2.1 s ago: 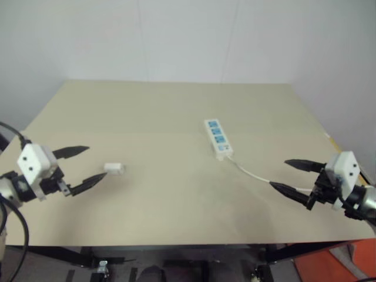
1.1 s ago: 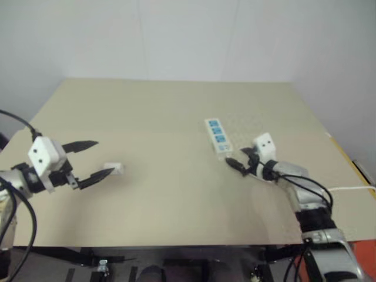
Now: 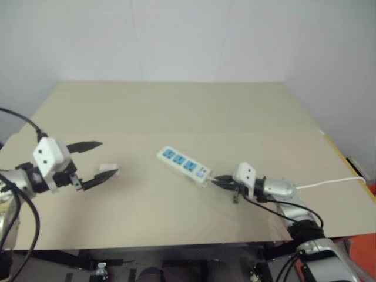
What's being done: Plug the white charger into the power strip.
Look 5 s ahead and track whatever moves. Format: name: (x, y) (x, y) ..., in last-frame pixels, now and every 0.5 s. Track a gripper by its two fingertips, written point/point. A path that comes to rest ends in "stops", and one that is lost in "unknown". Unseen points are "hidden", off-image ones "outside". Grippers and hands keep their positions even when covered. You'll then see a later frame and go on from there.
white power strip with blue sockets: (184, 166) (187, 166) (187, 166) (185, 167) (180, 170) (175, 176) (171, 183) (170, 189) (168, 196) stops
white charger: (112, 169) (112, 169) (112, 169) (112, 169) (106, 171) (106, 171) (106, 171) (106, 171) (106, 171) (122, 165) (147, 157)
left gripper: (103, 143)/(119, 169) (105, 142)/(120, 168) (107, 140)/(122, 167) (107, 142)/(121, 169) (106, 143)/(119, 169) (109, 137)/(117, 165) (111, 139)/(116, 165) (111, 148)/(114, 172) (110, 158)/(113, 178) (125, 157)/(127, 174) (151, 148)/(153, 163)
right gripper: (213, 177)/(211, 182) (224, 169)/(214, 186) (206, 161)/(194, 175) (203, 166)/(188, 181) (196, 167)/(185, 182) (192, 168)/(185, 188) (189, 172)/(184, 194) (187, 177)/(183, 200) (185, 183)/(182, 206) stops

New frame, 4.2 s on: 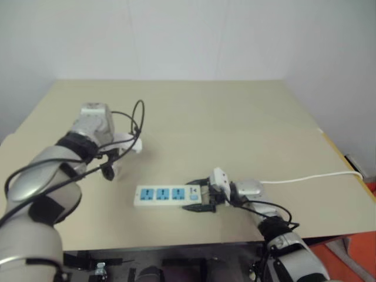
white charger: (107, 170) (132, 162) (156, 153) (179, 156) (178, 185) (179, 191) (178, 190) (177, 193) stops
left gripper: (109, 162)/(111, 180) (135, 153)/(137, 170) (162, 145)/(164, 159) (186, 147)/(189, 159) (184, 178)/(187, 190) (184, 184)/(187, 196) (184, 183)/(186, 195) (183, 187)/(185, 198) (182, 188)/(184, 200) (180, 181)/(178, 202) (167, 172)/(163, 198)
right gripper: (185, 184)/(182, 207) (185, 184)/(181, 208) (185, 185)/(181, 208) (184, 185)/(181, 209) (184, 186)/(180, 209) (184, 186)/(180, 209) (184, 186)/(180, 209) (183, 186)/(180, 209) (183, 187)/(180, 210) (183, 186)/(180, 209) (203, 184)/(198, 207)

